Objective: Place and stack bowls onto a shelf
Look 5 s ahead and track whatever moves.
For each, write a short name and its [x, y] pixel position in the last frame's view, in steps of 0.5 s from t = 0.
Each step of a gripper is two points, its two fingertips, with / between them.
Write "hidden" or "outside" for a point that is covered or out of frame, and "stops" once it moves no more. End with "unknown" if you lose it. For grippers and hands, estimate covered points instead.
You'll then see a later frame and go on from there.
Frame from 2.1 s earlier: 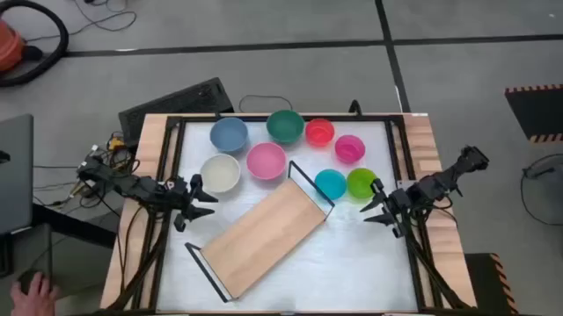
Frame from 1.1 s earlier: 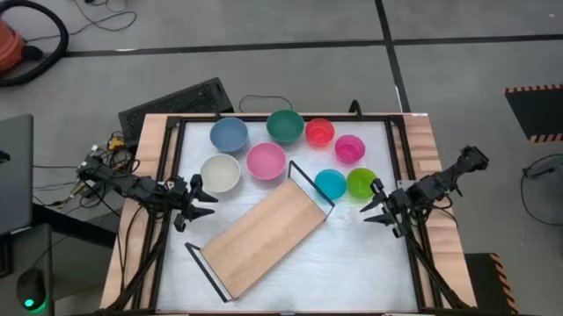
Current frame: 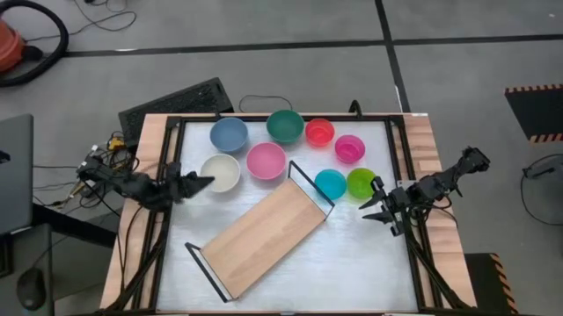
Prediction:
lime green bowl: [362, 183] [362, 183] [362, 183] [362, 183] [362, 183] [362, 183] [362, 183] [362, 183] [361, 182] [361, 173] [327, 171]
robot's left gripper: [214, 178]/[211, 180] [190, 145]/[183, 144] [209, 148]/[210, 149] [221, 162]/[228, 163] [232, 151]/[238, 153] [232, 149]/[238, 153] [231, 146]/[238, 152] [231, 147]/[238, 153] [231, 146]/[238, 153] [235, 143]/[238, 155] [251, 136]/[250, 153]
robot's right gripper: [362, 218]/[358, 209] [362, 217]/[358, 209] [364, 185]/[361, 181] [368, 174]/[366, 170] [364, 163]/[366, 160] [369, 205]/[371, 196] [361, 205]/[363, 192] [361, 205]/[365, 194] [364, 200]/[365, 199] [363, 191]/[363, 190] [331, 186]/[330, 186]

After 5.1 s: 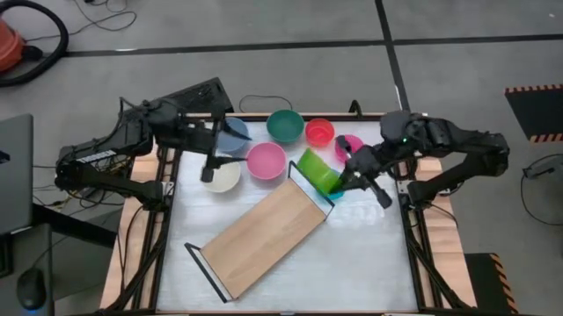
lime green bowl: [318, 171] [297, 191] [286, 199] [277, 205] [279, 204] [280, 203] [278, 202] [277, 202] [276, 203] [275, 199] [275, 194]
robot's left gripper: [252, 141]/[249, 159] [242, 149]/[231, 167] [259, 180]/[243, 194] [262, 192]/[248, 202] [253, 198]/[253, 199] [255, 195]/[255, 195] [257, 194]/[248, 199] [253, 197]/[245, 202] [250, 202]/[249, 202] [247, 203]/[247, 203] [244, 202]/[244, 202]
robot's right gripper: [330, 193]/[329, 193] [320, 207]/[320, 207] [305, 214]/[304, 214] [305, 215]/[305, 215] [307, 217]/[304, 216] [305, 213]/[304, 212] [304, 213]/[303, 213] [304, 213]/[302, 212] [304, 212]/[302, 211] [305, 211]/[293, 207] [321, 205]/[295, 199]

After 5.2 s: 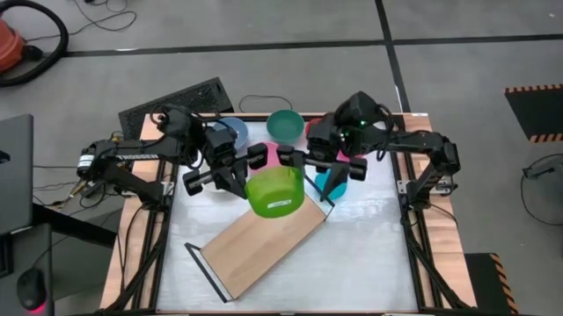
lime green bowl: [275, 191] [280, 182] [281, 179] [276, 178] [270, 177] [264, 178] [263, 173] [278, 163] [250, 194] [242, 221] [243, 229]
robot's left gripper: [245, 199]/[245, 199] [254, 184]/[254, 184] [255, 179]/[255, 179] [255, 169]/[255, 169] [240, 175]/[240, 175] [240, 174]/[240, 174] [231, 179]/[231, 179] [269, 165]/[269, 165] [243, 213]/[243, 213] [239, 242]/[239, 242] [246, 232]/[246, 232]
robot's right gripper: [324, 198]/[298, 194] [321, 186]/[298, 183] [323, 183]/[298, 178] [324, 178]/[300, 171] [319, 180]/[297, 176] [292, 188]/[276, 188] [298, 157]/[287, 160] [360, 118]/[341, 115] [406, 126]/[382, 118] [402, 130]/[379, 123] [407, 134]/[382, 127]

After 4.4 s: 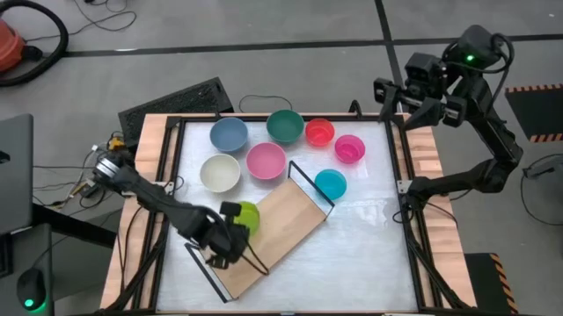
lime green bowl: [242, 219] [243, 228] [244, 236] [240, 242] [236, 246] [232, 251] [234, 255] stops
robot's left gripper: [238, 238]/[238, 238] [244, 233]/[244, 233] [254, 245]/[254, 245] [251, 263]/[251, 263] [245, 265]/[245, 265] [243, 267]/[243, 267] [248, 268]/[251, 275] [253, 270]/[258, 280] [265, 241]/[271, 251] [260, 187]/[268, 195] [254, 161]/[262, 169]
robot's right gripper: [401, 128]/[377, 121] [406, 133]/[382, 126] [407, 134]/[382, 127] [405, 135]/[381, 128] [404, 135]/[380, 129] [403, 135]/[380, 129] [403, 135]/[379, 130] [402, 136]/[379, 130] [367, 130]/[356, 122] [353, 135]/[363, 128] [348, 151]/[358, 145]

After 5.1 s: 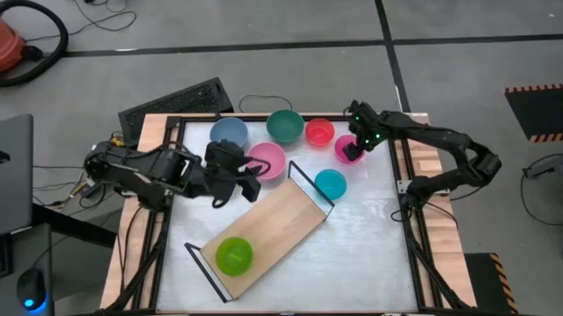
small magenta bowl: [349, 149] [349, 149] [349, 149] [344, 140] [339, 130] [333, 121] [350, 131] [362, 185] [357, 193] [340, 189] [334, 182]
robot's left gripper: [254, 158]/[263, 165] [249, 144]/[256, 153] [241, 139]/[248, 149] [241, 141]/[247, 150] [241, 141]/[248, 151] [246, 143]/[252, 153] [273, 142]/[273, 155] [298, 144]/[289, 155] [310, 153]/[297, 161] [308, 162]/[293, 170] [287, 180]/[269, 188]
robot's right gripper: [348, 154]/[357, 148] [336, 160]/[343, 154] [342, 162]/[349, 154] [350, 169]/[355, 160] [352, 164]/[352, 164] [328, 131]/[328, 131] [373, 150]/[372, 150] [392, 197]/[392, 197] [399, 205]/[398, 205] [360, 203]/[360, 203] [357, 187]/[356, 187]

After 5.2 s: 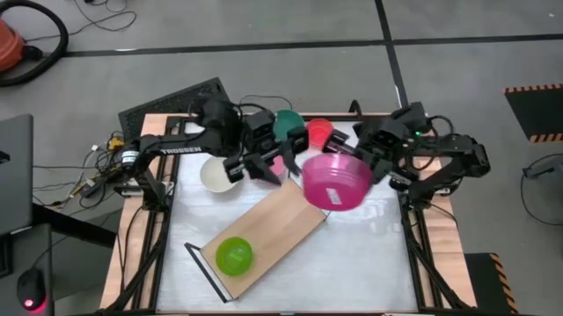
small magenta bowl: [337, 182] [328, 183] [324, 186] [323, 191] [323, 196] [322, 202] [320, 203] [317, 204] [314, 205] [318, 196] [323, 187]
robot's left gripper: [297, 175]/[281, 182] [302, 168]/[287, 177] [289, 185]/[277, 191] [298, 178]/[292, 182] [298, 179]/[279, 185] [289, 184]/[267, 189] [301, 172]/[281, 179] [292, 185]/[272, 188] [283, 179]/[260, 183] [300, 169]/[280, 178] [328, 153]/[320, 170]
robot's right gripper: [367, 192]/[366, 191] [357, 193]/[356, 192] [356, 193]/[356, 193] [360, 192]/[359, 192] [359, 197]/[358, 197] [354, 201]/[353, 201] [355, 202]/[354, 202] [351, 202]/[350, 202] [343, 202]/[342, 202] [362, 206]/[360, 206] [354, 184]/[352, 184]

